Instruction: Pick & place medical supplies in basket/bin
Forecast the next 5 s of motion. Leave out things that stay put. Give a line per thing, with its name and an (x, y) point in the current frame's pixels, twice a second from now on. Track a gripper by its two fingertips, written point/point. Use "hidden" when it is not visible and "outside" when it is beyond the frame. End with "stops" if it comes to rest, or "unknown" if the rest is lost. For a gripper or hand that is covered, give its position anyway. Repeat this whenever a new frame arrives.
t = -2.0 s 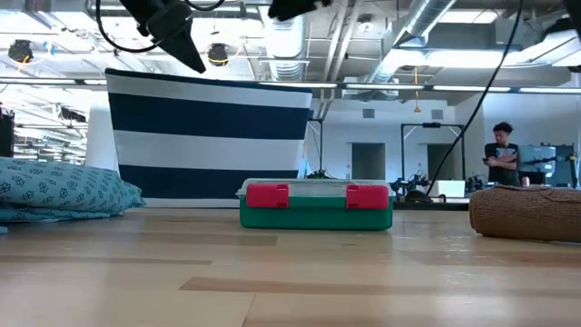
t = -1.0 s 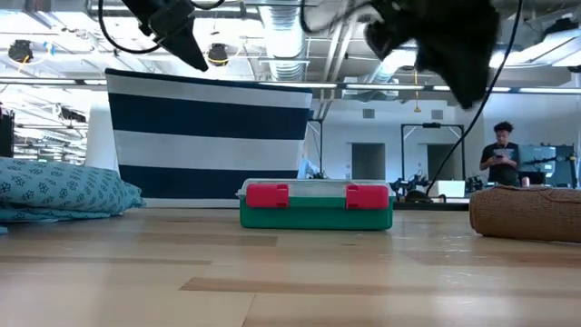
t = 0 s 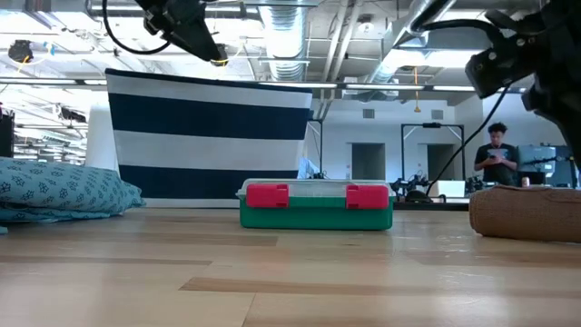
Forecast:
brown rolled bandage: (530, 214) (529, 216) (529, 216) (505, 189) (383, 68) (298, 15) hidden hidden hidden hidden hidden
robot's right gripper: outside outside outside/(569, 221) outside/(565, 226) (367, 70)/(370, 76) (273, 28)/(280, 33) (261, 76)/(268, 78) (256, 69)/(266, 70) (253, 52)/(264, 53) (270, 6)/(278, 2) (356, 28)/(355, 32)

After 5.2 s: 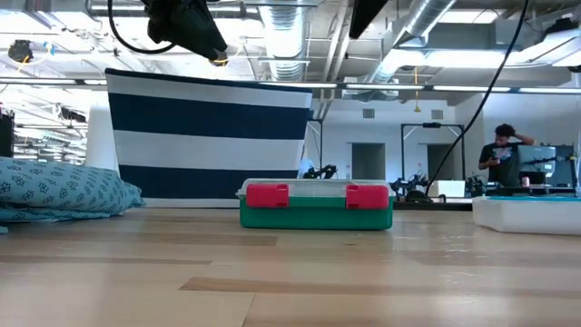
green case with red latches: (316, 204) (316, 204) (316, 204) (316, 204) (316, 204) (316, 204) (314, 205) (313, 205) (311, 196) (310, 148) (309, 100)
robot's right gripper: (358, 34)/(355, 38) (335, 55)/(332, 64) (334, 136)/(328, 137) (340, 172)/(333, 170) (328, 171)/(324, 169) (326, 168)/(321, 168) (324, 168)/(320, 168) (315, 166)/(313, 166) (324, 201)/(320, 199) (320, 205)/(319, 203) (323, 149)/(323, 149)

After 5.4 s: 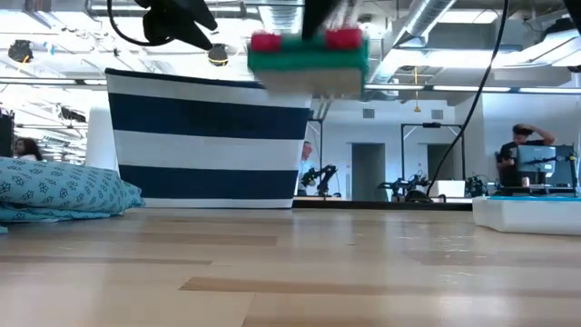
green case with red latches: (309, 62) (274, 84) (247, 102) hidden hidden hidden hidden hidden hidden hidden hidden
robot's left gripper: (211, 47)/(215, 30) (212, 48)/(215, 31) (218, 37)/(219, 19) (216, 34)/(218, 16) (217, 34)/(218, 17) (216, 34)/(219, 16) (213, 38)/(216, 19) (213, 46)/(217, 28) stops
robot's right gripper: (310, 40)/(310, 41) (257, 7)/(258, 8) (241, 93)/(241, 93) (236, 90)/(242, 95) (256, 6)/(262, 11) outside outside outside outside outside outside

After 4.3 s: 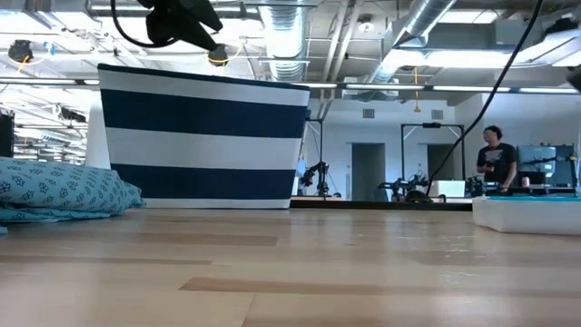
clear container with pink lid and strap: hidden hidden (436, 102) (350, 119) (313, 58) (261, 13) hidden hidden hidden hidden hidden
robot's left gripper: (216, 48)/(220, 30) (216, 48)/(220, 31) (216, 48)/(220, 30) (216, 48)/(219, 30) (218, 46)/(221, 29) (218, 46)/(221, 29) (222, 45)/(225, 28) (225, 38)/(226, 21) stops
robot's right gripper: outside outside (540, 160)/(537, 160) (340, 27)/(340, 27) outside outside (247, 56)/(247, 56) (250, 86)/(255, 85) (267, 68)/(275, 65) outside outside/(381, 4)

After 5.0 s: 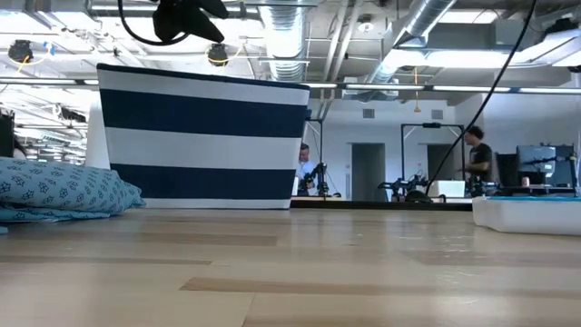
white box with blue lid: (536, 215) (536, 215) (513, 216) (490, 216) (468, 216) (458, 216) stops
robot's left gripper: (223, 39)/(226, 19) (228, 57)/(233, 37) (254, 82)/(264, 64) (262, 79)/(272, 60) (263, 86)/(272, 68) (291, 76)/(303, 61) (301, 69)/(308, 52) (318, 110)/(323, 94) (333, 81)/(328, 54) (328, 85)/(323, 56) (330, 117)/(333, 97)
robot's right gripper: outside/(381, 4) (511, 74)/(510, 76) (569, 162)/(565, 157) (510, 198)/(506, 189) (395, 117)/(395, 125) (532, 103)/(526, 111) (516, 169)/(516, 169) (528, 194)/(528, 194) (515, 184)/(515, 184) (509, 186)/(509, 186) (486, 132)/(486, 132)

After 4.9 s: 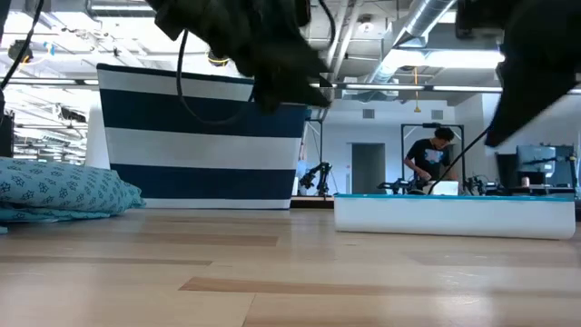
white box with blue lid: (455, 216) (455, 216) (447, 215) (440, 214) (438, 213) (436, 213) (428, 216) (421, 216) stops
robot's left gripper: (328, 104)/(330, 81) (340, 99)/(344, 79) (342, 90)/(345, 77) (336, 111)/(339, 103) (313, 158)/(319, 155) (344, 217)/(351, 214) (361, 224)/(369, 220) (341, 179)/(349, 178) (372, 139)/(379, 138) (376, 145)/(383, 143) (371, 151)/(378, 149)
robot's right gripper: (490, 147)/(490, 147) (505, 157)/(505, 157) (556, 202)/(556, 202) (558, 175)/(558, 175) (534, 198)/(534, 198) (524, 206)/(524, 206) (437, 207)/(437, 207) (464, 174)/(464, 174) (517, 7)/(517, 7) (515, 54)/(515, 54) (484, 82)/(484, 82)

